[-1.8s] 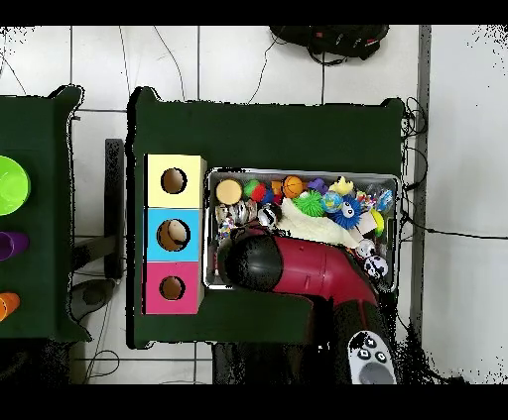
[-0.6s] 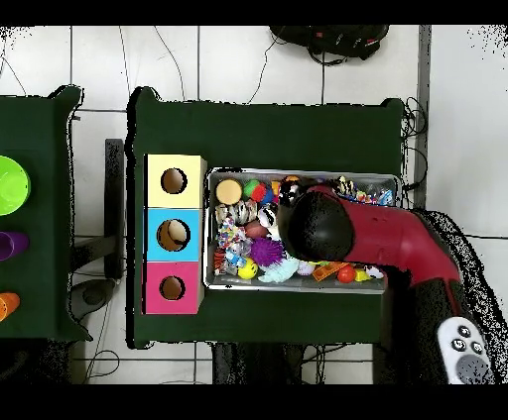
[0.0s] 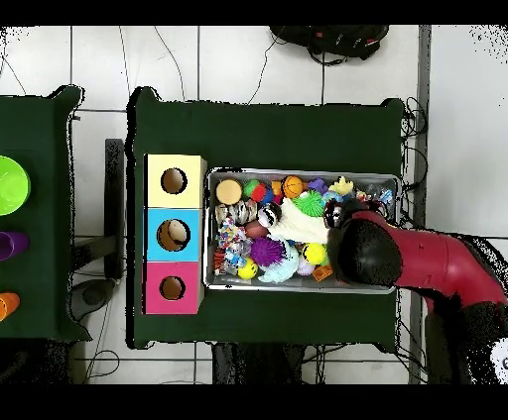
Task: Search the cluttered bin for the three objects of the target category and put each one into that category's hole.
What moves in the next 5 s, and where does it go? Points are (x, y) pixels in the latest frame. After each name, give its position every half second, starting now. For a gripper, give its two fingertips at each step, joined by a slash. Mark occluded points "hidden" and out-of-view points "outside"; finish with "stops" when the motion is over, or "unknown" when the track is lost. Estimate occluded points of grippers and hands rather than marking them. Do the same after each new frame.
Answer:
gripper: (343, 199)/(361, 198) (298, 199)/(314, 195) (285, 211)/(300, 207) (301, 208)/(317, 205) (304, 206)/(321, 203) (310, 194)/(327, 192) (336, 187)/(353, 186) (365, 167)/(383, 165) (364, 156)/(382, 153) (348, 169)/(363, 166) (346, 172)/(362, 169)

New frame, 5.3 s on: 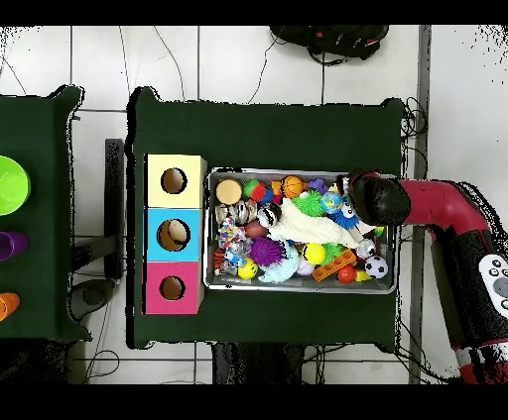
gripper: (345, 176)/(360, 173) (338, 187)/(353, 183) (338, 192)/(353, 187) (353, 199)/(368, 196) (364, 205)/(379, 203) (351, 207)/(366, 204) (353, 201)/(367, 198) (356, 198)/(370, 196) (356, 197)/(371, 194) (364, 195)/(364, 195) (364, 195)/(364, 195)

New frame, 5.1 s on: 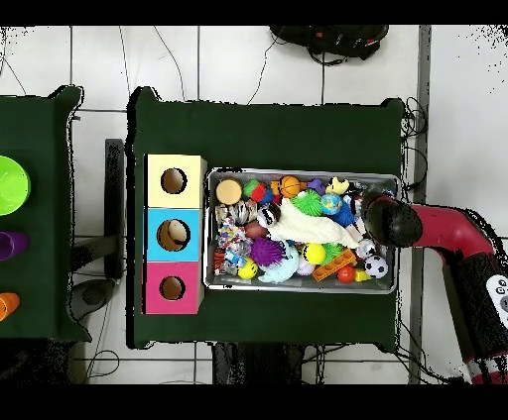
blue spiky ball with eyes: (343, 212) (343, 212) (344, 211) (345, 212) hidden hidden (234, 206) (234, 208) (237, 211) (235, 212) (226, 217)
small orange basketball: (289, 186) (289, 186) (289, 186) (289, 186) (289, 186) (283, 187) (277, 187) stops
small globe ball: (331, 204) (330, 204) (331, 204) (330, 204) hidden hidden (346, 208) stops
gripper: (363, 195)/(363, 195) (363, 200)/(363, 200) (366, 200)/(366, 200) (360, 190)/(360, 190) (327, 192)/(327, 192) (273, 206)/(273, 206) (232, 217)/(232, 217) (234, 226)/(234, 226) (247, 230)/(247, 230) (244, 233)/(244, 233) (198, 249)/(198, 249)

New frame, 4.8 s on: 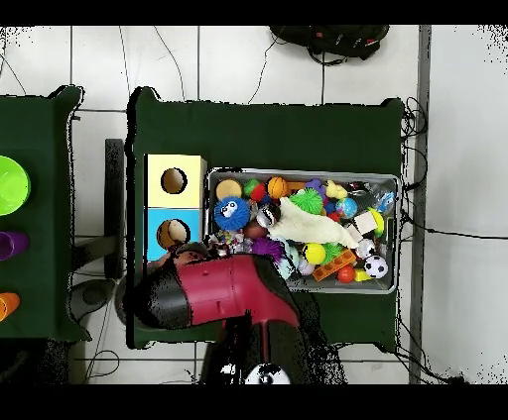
blue spiky ball with eyes: (232, 214) (217, 223) (218, 224) (218, 222) (216, 216) (216, 206) (214, 210) hidden hidden hidden hidden
gripper: (207, 245)/(207, 245) (182, 253)/(182, 253) (184, 238)/(184, 238) (181, 217)/(181, 217) (166, 197)/(166, 197) (147, 168)/(147, 168) (148, 148)/(148, 148) (164, 146)/(164, 146) (172, 141)/(172, 141) (176, 145)/(176, 145) (177, 151)/(177, 151)

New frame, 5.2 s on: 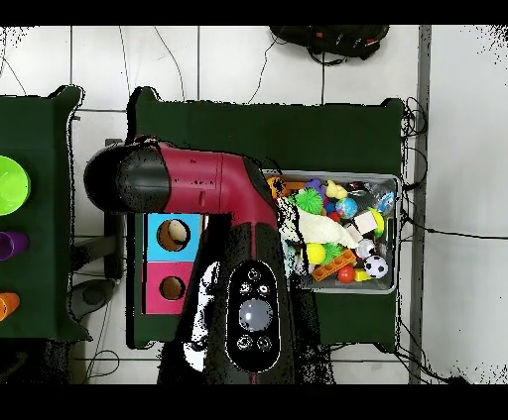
multicoloured candy packet: hidden (175, 167) (174, 177) (174, 178) (175, 180) (175, 180) (175, 180) (175, 180) (175, 180) (173, 179) (171, 177)
gripper: (178, 153)/(178, 153) (178, 164)/(178, 164) (179, 175)/(179, 175) (168, 180)/(185, 187) (167, 181)/(184, 187) (166, 181)/(184, 188) (170, 181)/(187, 187) (179, 186)/(181, 186) (179, 183)/(179, 183) (177, 180)/(177, 180) (172, 166)/(172, 166)

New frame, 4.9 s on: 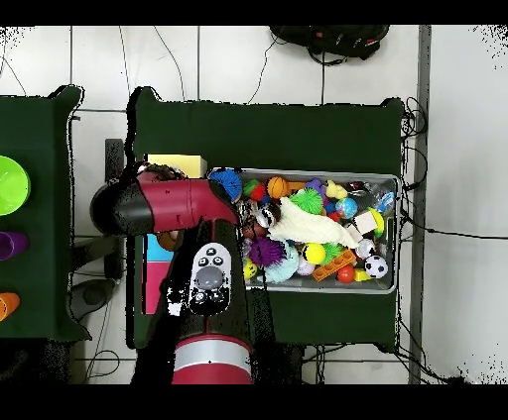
gripper: (172, 167)/(172, 167) (172, 164)/(172, 164) (174, 163)/(174, 163) (191, 162)/(191, 162) (202, 164)/(202, 164) (193, 174)/(193, 174) (184, 181)/(184, 181) (186, 181)/(186, 181) (185, 176)/(185, 176) (188, 176)/(188, 176) (184, 176)/(201, 181)

